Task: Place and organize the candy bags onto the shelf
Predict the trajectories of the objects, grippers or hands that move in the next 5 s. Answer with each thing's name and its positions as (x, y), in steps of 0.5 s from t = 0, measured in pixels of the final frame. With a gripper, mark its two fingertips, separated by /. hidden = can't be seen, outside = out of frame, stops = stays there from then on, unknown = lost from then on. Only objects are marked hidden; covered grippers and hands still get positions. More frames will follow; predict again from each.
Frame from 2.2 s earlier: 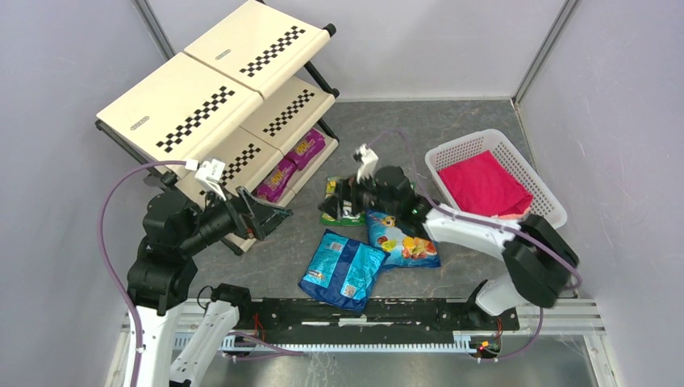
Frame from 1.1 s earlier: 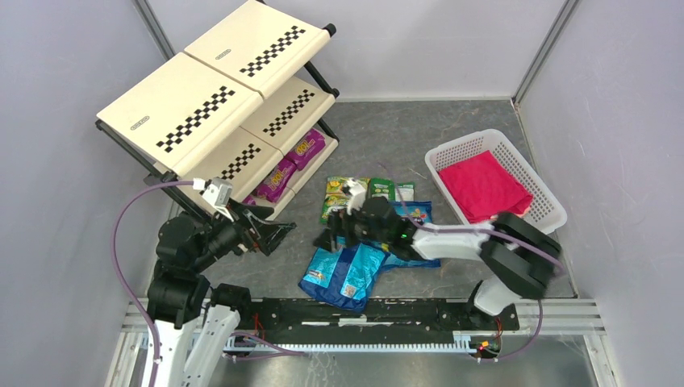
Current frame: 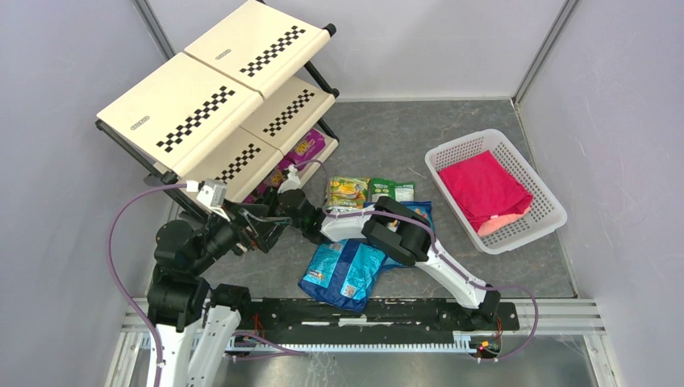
blue Slendy candy bag: (343, 269) (343, 269) (343, 269) (343, 269) (343, 269) (343, 269) (345, 266) (347, 261) (340, 254) (330, 246) (326, 244)
robot's left gripper: (268, 206)/(289, 217) (269, 204)/(290, 214) (268, 203)/(289, 212) (265, 204)/(286, 212) (265, 203)/(287, 211) (265, 203)/(287, 210) (266, 202)/(287, 209) (267, 200)/(288, 206) (283, 199)/(299, 204) (289, 223)/(303, 219) (286, 234)/(301, 226)
robot's right gripper: (245, 209)/(251, 210) (260, 205)/(260, 205) (266, 216)/(280, 214) (346, 247)/(363, 227) (341, 295)/(350, 264) (324, 315)/(326, 286) (333, 302)/(335, 280) (340, 279)/(340, 279) (343, 250)/(343, 250) (329, 235)/(329, 235) (319, 231)/(319, 231)

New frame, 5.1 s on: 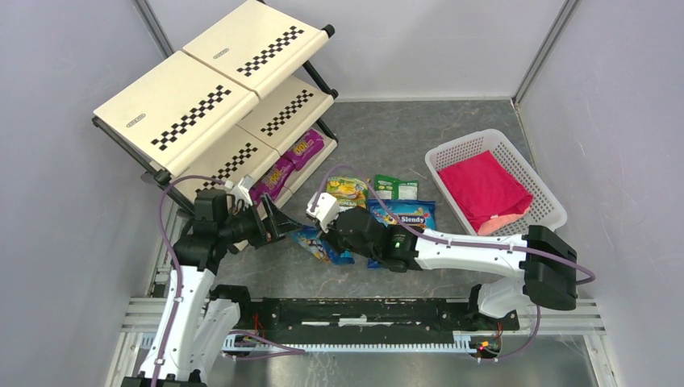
blue Slendy candy bag: (325, 244) (321, 243) (313, 247) (315, 247) (324, 243) (337, 230) (346, 177) (320, 122) (297, 95) (294, 100) (290, 100)
robot's left gripper: (285, 235)/(301, 226) (291, 233)/(296, 230) (295, 231)/(295, 231) (295, 232)/(295, 232) (291, 228)/(296, 226) (275, 229)/(289, 225) (266, 230)/(283, 228) (263, 229)/(281, 226) stops
robot's right gripper: (320, 230)/(320, 230) (314, 231)/(314, 231) (298, 247)/(314, 225) (303, 257)/(318, 236) (314, 250)/(320, 243) (337, 240)/(342, 237) (341, 171)/(344, 172) (317, 118)/(318, 121) (293, 86)/(295, 91) (293, 97)/(306, 107) (305, 114)/(309, 116)

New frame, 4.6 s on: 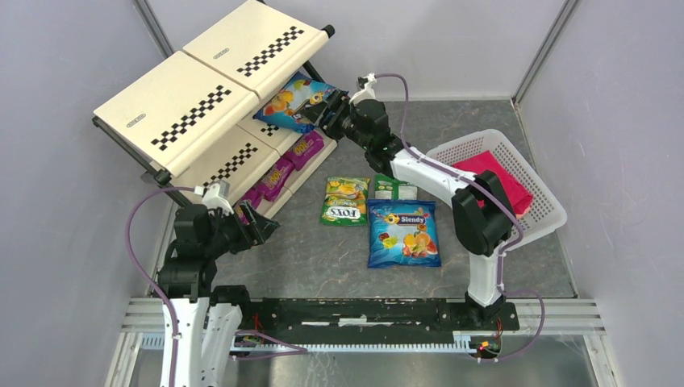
robot's left gripper: (259, 228)/(277, 223) (260, 229)/(278, 223) (260, 229)/(278, 223) (260, 229)/(278, 223) (259, 229)/(277, 223) (261, 229)/(280, 223) (287, 230)/(300, 228) (291, 231)/(303, 231) (296, 237)/(306, 233) (299, 244)/(307, 239) (299, 242)/(308, 237)
robot's right gripper: (303, 111)/(316, 119) (301, 111)/(303, 112) (286, 99)/(288, 100) (295, 108)/(306, 111) (360, 209)/(382, 193) (376, 261)/(395, 238) (366, 273)/(382, 254) (375, 259)/(381, 254) (360, 257)/(360, 257) (327, 249)/(334, 240) (370, 276)/(382, 249)

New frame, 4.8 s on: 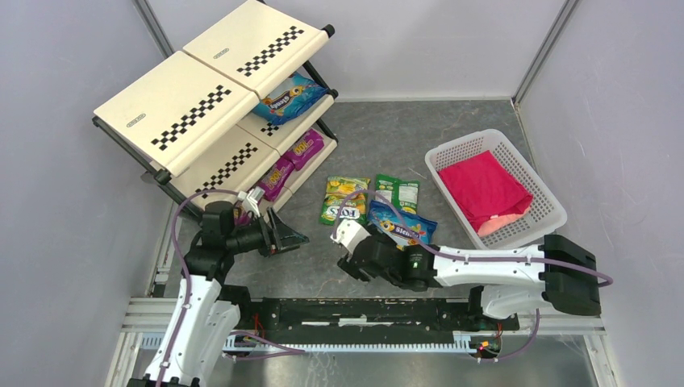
blue Slendy candy bag: (397, 235) (395, 238) (392, 238) (371, 247) (349, 250) (339, 253) (335, 257) hidden (331, 252) (353, 250) (345, 208)
robot's left gripper: (298, 243)/(307, 238) (299, 243)/(308, 238) (299, 244)/(308, 238) (297, 244)/(309, 238) (298, 245)/(311, 239) (304, 242)/(307, 240) (306, 240)/(306, 240) (306, 240)/(306, 240) (304, 241)/(307, 239) (295, 238)/(305, 236) (271, 225)/(287, 224)
robot's right gripper: (355, 266)/(371, 242) (379, 275)/(385, 257) (378, 263)/(378, 263) (349, 258)/(349, 258) (326, 251)/(326, 251) (318, 251)/(318, 251) (312, 266)/(333, 241) (321, 260)/(336, 243) (330, 257)/(336, 251) (350, 251)/(355, 246) (341, 213)/(346, 211)

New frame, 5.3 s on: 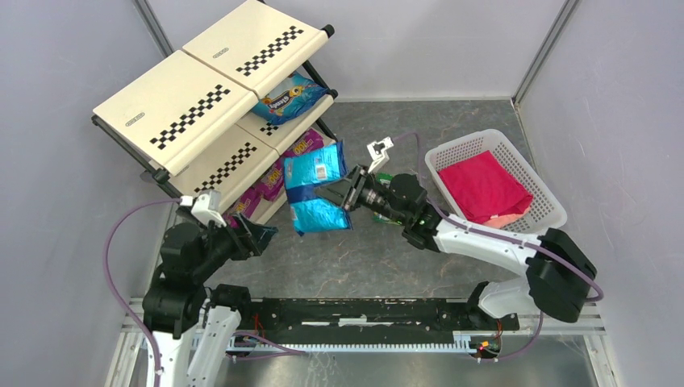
blue Slendy candy bag: (316, 188) (278, 173) (248, 158) (249, 158) (244, 156) (235, 151) stops
robot's left gripper: (256, 230)/(275, 227) (242, 233)/(261, 230) (198, 245)/(217, 236) (197, 245)/(216, 236) (203, 242)/(221, 233) (203, 242)/(221, 233) (203, 242)/(222, 232) (239, 233)/(262, 227) (252, 226)/(276, 221) (243, 226)/(267, 220) (239, 226)/(263, 219)
robot's right gripper: (315, 188)/(318, 188) (277, 148)/(279, 150) (247, 149)/(249, 152) (248, 155)/(256, 162) (258, 169)/(263, 172) (236, 164)/(236, 164) (229, 154)/(233, 156) (286, 197)/(307, 186) (366, 235)/(387, 213) (321, 232)/(335, 209) (315, 223)/(323, 209)

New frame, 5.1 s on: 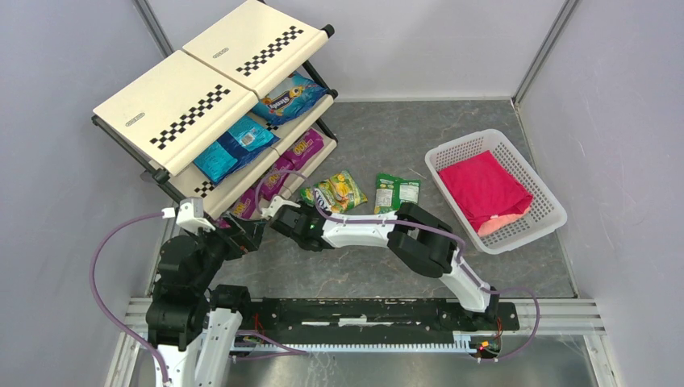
green and yellow Fox's candy bag: (333, 197) (339, 200) (322, 224) (314, 234) (310, 239) (307, 241) (302, 240) hidden hidden (359, 181) (335, 87)
robot's left gripper: (239, 226)/(264, 219) (240, 226)/(264, 219) (262, 224)/(283, 218) (286, 247)/(299, 238) (283, 244)/(295, 235) (287, 238)/(289, 237) (289, 238)/(289, 238) (289, 237)/(289, 237) (287, 238)/(289, 237) (268, 232)/(284, 225) (267, 233)/(283, 227)
robot's right gripper: (317, 221)/(323, 210) (338, 221)/(338, 221) (329, 237)/(329, 237) (317, 250)/(317, 250) (313, 255)/(313, 255) (309, 257)/(309, 257) (308, 253)/(317, 240) (303, 245)/(309, 236) (310, 244)/(310, 244) (351, 214)/(351, 214) (361, 95)/(361, 95)

